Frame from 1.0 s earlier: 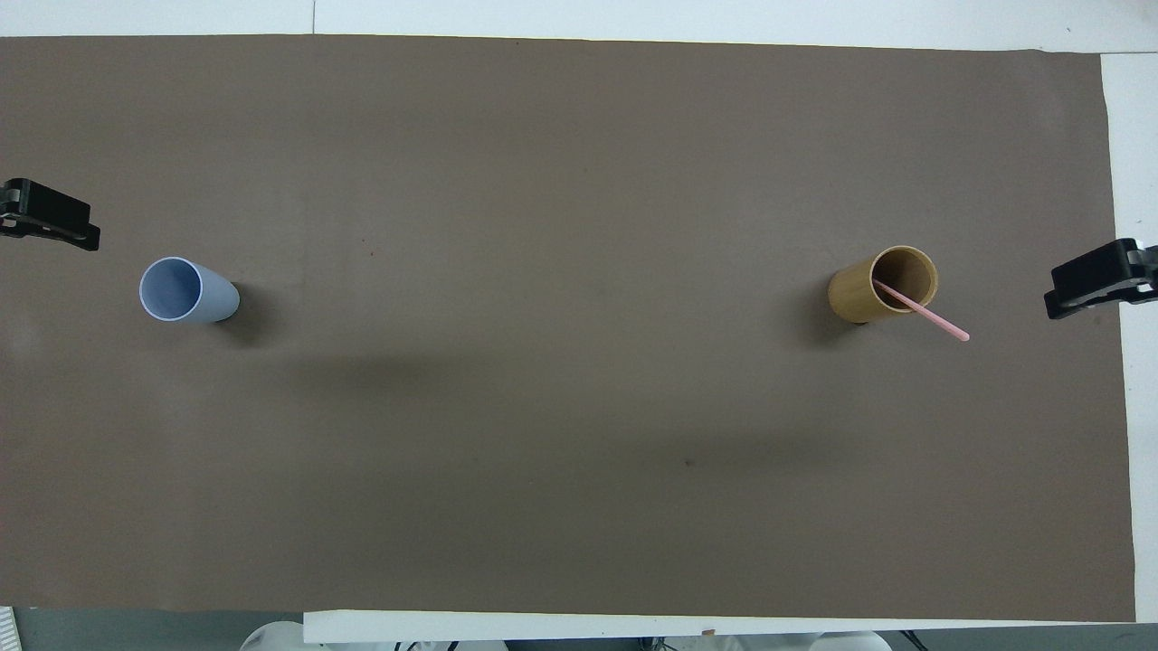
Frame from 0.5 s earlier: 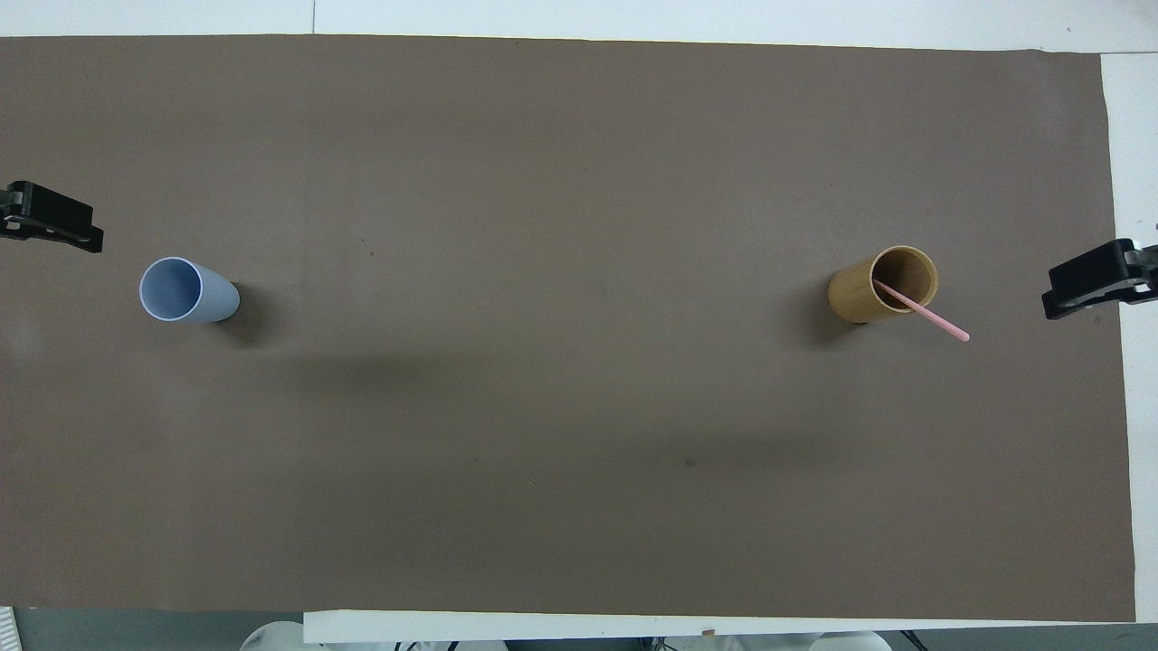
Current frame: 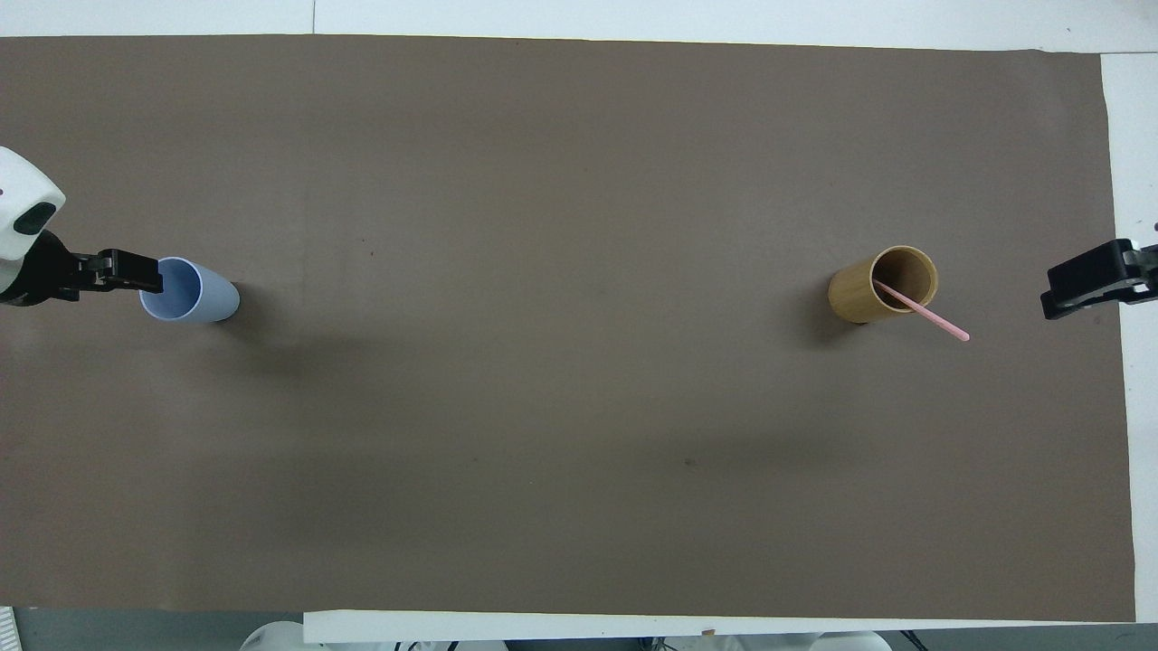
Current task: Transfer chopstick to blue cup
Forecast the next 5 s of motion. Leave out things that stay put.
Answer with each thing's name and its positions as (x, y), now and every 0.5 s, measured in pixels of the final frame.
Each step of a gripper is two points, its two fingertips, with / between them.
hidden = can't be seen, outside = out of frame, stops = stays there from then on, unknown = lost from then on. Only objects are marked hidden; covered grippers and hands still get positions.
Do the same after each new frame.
blue cup: (188, 291) (188, 291) (206, 279) (318, 264) (477, 275) (511, 295) (512, 307) stops
robot's left gripper: (150, 281)/(71, 289) (153, 287)/(81, 299) (178, 289)/(136, 294) (282, 236)/(278, 237) (469, 282)/(466, 282) (481, 293)/(478, 293) (500, 297)/(464, 305) (355, 227)/(270, 253) (27, 205)/outside (29, 217)/outside (70, 247)/outside
robot's right gripper: outside/(1053, 307) outside/(1052, 307) outside/(1052, 307) outside/(1051, 308) outside/(1050, 308) (1156, 307)/(1046, 311) (1098, 291)/(1000, 298) (1011, 292)/(941, 312) (974, 306)/(924, 321) (962, 318)/(924, 329) (944, 327)/(935, 329)

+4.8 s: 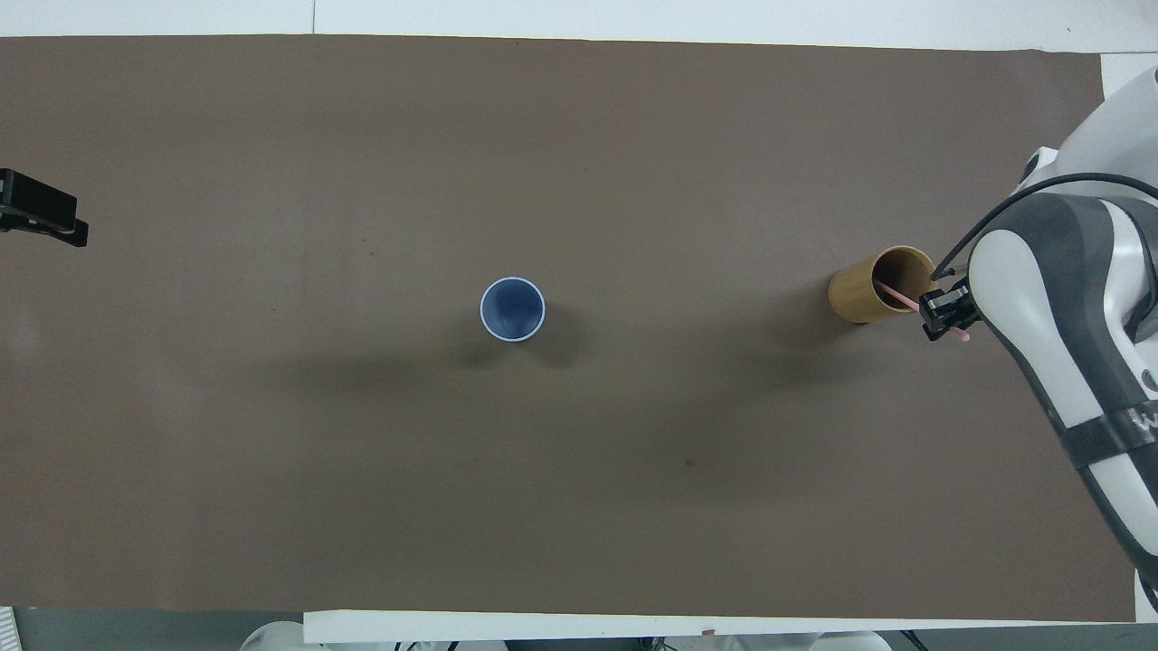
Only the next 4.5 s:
pink chopstick: (912, 304) (935, 294) (988, 279) hidden hidden hidden hidden (496, 342) stops
robot's right gripper: (951, 325)/(929, 331) (964, 322)/(957, 324) (1046, 312)/(1037, 315) (707, 345)/(698, 343) (498, 357)/(490, 353) (484, 364)/(477, 361) (495, 365)/(486, 361) (601, 300)/(529, 258) (979, 207)/(884, 187) outside/(1073, 281)

